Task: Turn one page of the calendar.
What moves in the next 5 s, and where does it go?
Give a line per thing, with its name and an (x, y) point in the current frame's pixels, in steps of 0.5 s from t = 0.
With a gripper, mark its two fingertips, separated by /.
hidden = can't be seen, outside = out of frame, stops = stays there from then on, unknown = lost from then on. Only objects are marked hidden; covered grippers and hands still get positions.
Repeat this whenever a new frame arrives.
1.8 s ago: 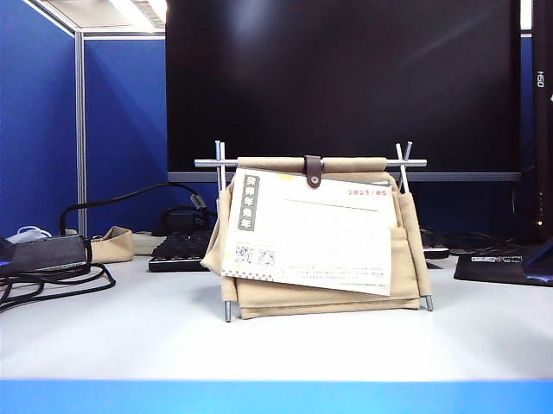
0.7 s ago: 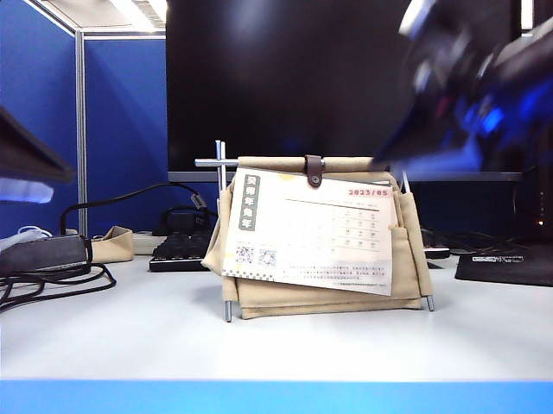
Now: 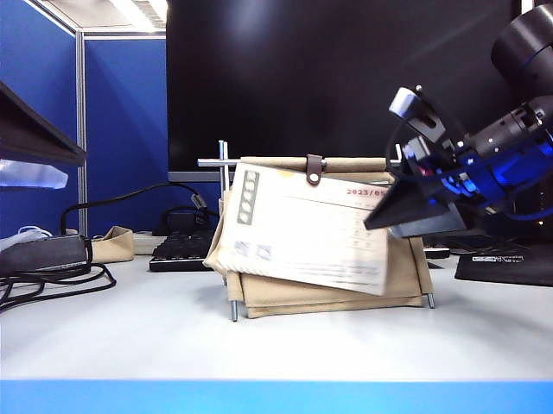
white May calendar page: (306, 229) (302, 228) (302, 228) (305, 227) (307, 227) (311, 227) (315, 228) (315, 228) (317, 227) (318, 228) (313, 225)
robot's left gripper: (72, 178)/(87, 157) (72, 178)/(87, 157) (71, 182)/(86, 162) (70, 186)/(85, 165) (70, 186)/(85, 165) (70, 186)/(85, 165) (67, 193)/(82, 173) stops
robot's right gripper: (365, 224)/(387, 234) (354, 254)/(375, 268) (363, 268)/(385, 281) (373, 255)/(394, 268) (352, 216)/(367, 238) (359, 217)/(375, 238) (395, 172)/(421, 190) (397, 177)/(421, 194) (367, 199)/(387, 219) (374, 198)/(395, 215) (360, 204)/(376, 228)

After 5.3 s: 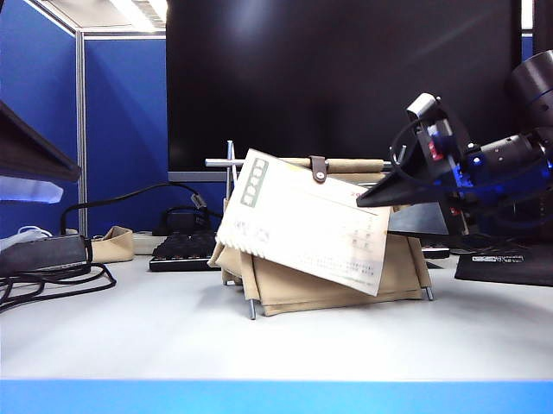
white May calendar page: (308, 222) (292, 211) (293, 212) (288, 202) (283, 189) (282, 175) (287, 156) (289, 131) (306, 125) (327, 124) (353, 127)
beige tent-shaped calendar stand: (325, 235) (325, 235) (325, 235) (325, 235) (324, 235) (323, 233) (322, 230) (327, 230) (341, 229) (359, 231) (359, 231)
robot's right gripper: (358, 201)/(373, 226) (328, 231)/(342, 260) (321, 233)/(338, 264) (281, 262)/(298, 295) (284, 243)/(298, 271) (286, 240)/(287, 242) (279, 160)/(279, 162) (295, 106)/(295, 108) (306, 62)/(306, 64) (343, 53)/(346, 70) (390, 62)/(393, 77)

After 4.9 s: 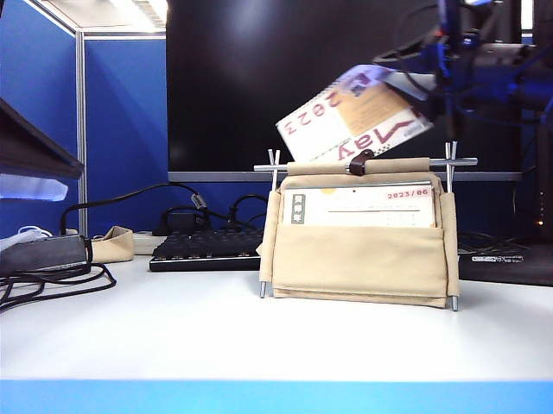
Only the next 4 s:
robot's left gripper: (72, 189)/(84, 169) (69, 199)/(82, 178) (81, 64)/(81, 63) (65, 93)/(65, 92) (45, 210)/(46, 209) (48, 222)/(49, 221) (33, 265)/(34, 264) stops
robot's right gripper: (384, 61)/(387, 76) (417, 82)/(421, 96) outside outside outside outside outside stops

